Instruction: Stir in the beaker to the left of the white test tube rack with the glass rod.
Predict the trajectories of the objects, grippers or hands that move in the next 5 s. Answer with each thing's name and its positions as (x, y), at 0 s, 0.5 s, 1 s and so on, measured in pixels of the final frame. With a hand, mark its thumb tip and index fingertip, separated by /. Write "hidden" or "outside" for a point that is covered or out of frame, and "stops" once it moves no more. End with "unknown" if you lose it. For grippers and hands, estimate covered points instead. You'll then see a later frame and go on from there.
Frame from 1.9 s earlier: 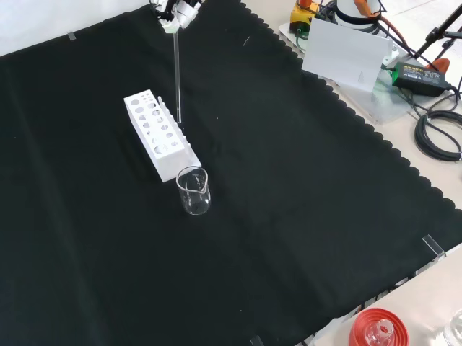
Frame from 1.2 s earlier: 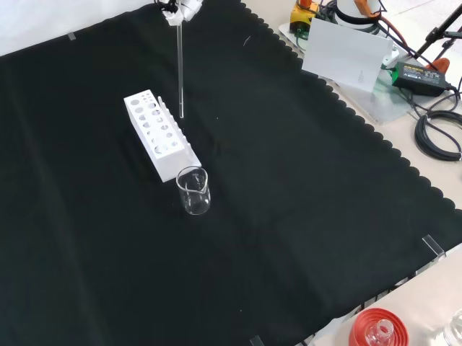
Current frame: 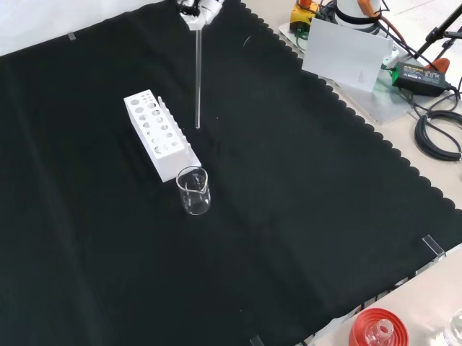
glass stirring rod: (199, 76) (209, 88) (205, 100) (200, 112) (196, 120) (192, 127) (185, 135) (179, 141) (181, 148) (184, 158) (185, 168)
white robot hand: (201, 22)/(195, 27) (211, 37)/(205, 41) (206, 51)/(200, 55) (199, 66)/(193, 70) (194, 74)/(188, 79) (189, 83)/(182, 87) (180, 92)/(174, 97) (172, 100)/(165, 104) (173, 110)/(167, 114) (175, 122)/(169, 126) (176, 134)/(169, 138)

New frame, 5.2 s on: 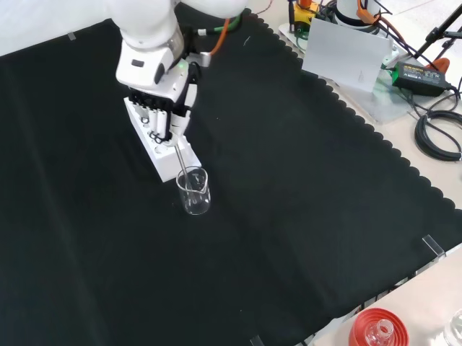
glass stirring rod: (185, 172) (174, 164) (185, 159) (190, 165) (180, 174) (177, 171) (186, 165) (192, 164) (191, 170) (189, 177) (187, 167)
white robot hand: (176, 138)/(170, 143) (162, 130)/(156, 135) (175, 125)/(169, 129) (181, 131)/(175, 135) (171, 141)/(165, 145) (167, 138)/(160, 142) (178, 132)/(172, 136) (186, 130)/(180, 134) (184, 137)/(178, 142) (183, 145)/(176, 149) (180, 133)/(174, 137)

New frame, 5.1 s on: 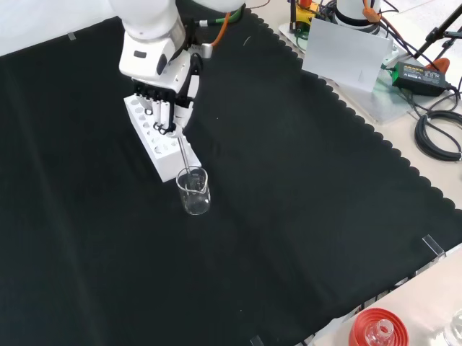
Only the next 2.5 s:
glass stirring rod: (186, 164) (198, 160) (197, 168) (190, 173) (183, 166) (183, 161)
white robot hand: (180, 130)/(173, 135) (196, 125)/(191, 130) (195, 134)/(189, 138) (186, 139)/(180, 143) (179, 130)/(173, 134) (179, 124)/(173, 128)

